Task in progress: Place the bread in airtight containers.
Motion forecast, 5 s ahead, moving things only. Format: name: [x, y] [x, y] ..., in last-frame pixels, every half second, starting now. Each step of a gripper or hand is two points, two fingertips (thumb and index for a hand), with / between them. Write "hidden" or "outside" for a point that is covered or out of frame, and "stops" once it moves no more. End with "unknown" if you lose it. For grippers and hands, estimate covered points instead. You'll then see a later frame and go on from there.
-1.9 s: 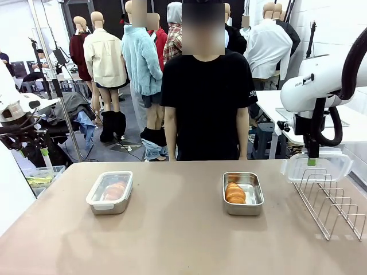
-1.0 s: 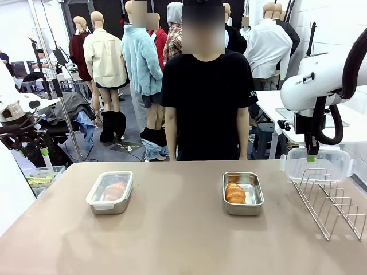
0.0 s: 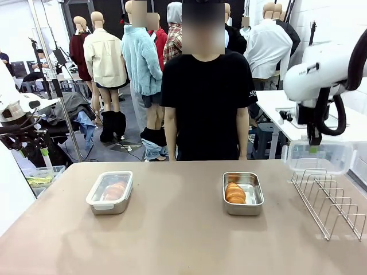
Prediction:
clear plastic lid: [319, 158] [296, 137] [273, 117] [260, 117] [260, 117] [260, 117] [260, 117] [256, 119] [243, 119] [234, 120] [226, 121]
hand on the left: [177, 167]/[174, 174] [176, 167]/[173, 174] [176, 167]/[173, 174] [175, 167]/[173, 174] [175, 167]/[173, 174] [175, 167]/[173, 174] [175, 167]/[172, 174] [174, 167]/[171, 174] [171, 168]/[168, 175] [164, 170]/[161, 176] [163, 170]/[161, 176]
hand on the right: [239, 165]/[241, 172] [239, 165]/[241, 172] [239, 165]/[241, 172] [243, 159]/[248, 164] [251, 126]/[248, 139] [252, 109]/[246, 122] [252, 107]/[246, 122] [249, 108]/[242, 124] [238, 114]/[238, 126] [224, 117]/[224, 126] [222, 117]/[218, 127]
robot's right gripper: [312, 152]/[313, 153] [307, 112]/[307, 113] [271, 104]/[270, 104] [259, 109]/[258, 109] [259, 110]/[258, 109] [259, 109]/[258, 109] [259, 109]/[258, 109] [264, 108]/[258, 107] [297, 107]/[289, 111] [308, 121]/[311, 131] [308, 119]/[311, 130]

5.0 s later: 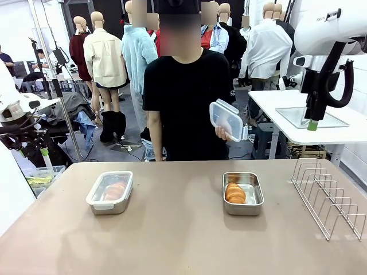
clear plastic lid: [226, 121] [216, 123] [214, 135] [232, 135] [241, 177] [243, 186] [242, 185] [239, 180] stops
stainless steel container: [243, 194] [243, 194] [243, 194] [243, 194] [243, 194] [243, 193] [242, 191] [239, 186] stops
golden croissant: [235, 194] [235, 194] [235, 194] [235, 194] [235, 194] [235, 193] [234, 191] [231, 186] stops
hand on the left: [163, 170]/[161, 176] [174, 160]/[171, 166] [198, 127]/[197, 134] [211, 133]/[212, 142] [223, 174]/[215, 180] [228, 182]/[218, 189] [229, 181]/[220, 190] [224, 181]/[221, 192] [224, 180]/[219, 199] [232, 179]/[236, 192] [244, 190]/[241, 200]
hand on the right: [222, 117]/[218, 127] [222, 123]/[218, 131] [230, 135]/[234, 143] [251, 138]/[255, 144] [259, 175]/[267, 183] [256, 182]/[270, 192] [251, 181]/[270, 194] [245, 177]/[261, 190] [244, 178]/[258, 192] [228, 162]/[229, 171] [232, 164]/[228, 168]

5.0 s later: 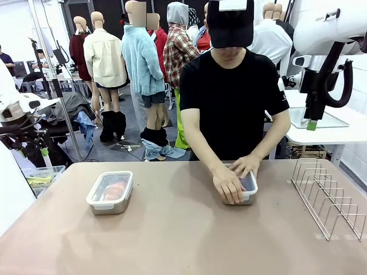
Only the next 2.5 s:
hand on the left: [244, 190]/[241, 200] [214, 172]/[211, 180] [184, 154]/[181, 159] [170, 163]/[168, 170] [164, 166]/[162, 172] [168, 166]/[166, 173]
hand on the right: [232, 164]/[228, 168] [234, 160]/[233, 164] [236, 155]/[239, 160] [234, 162]/[237, 168] stops

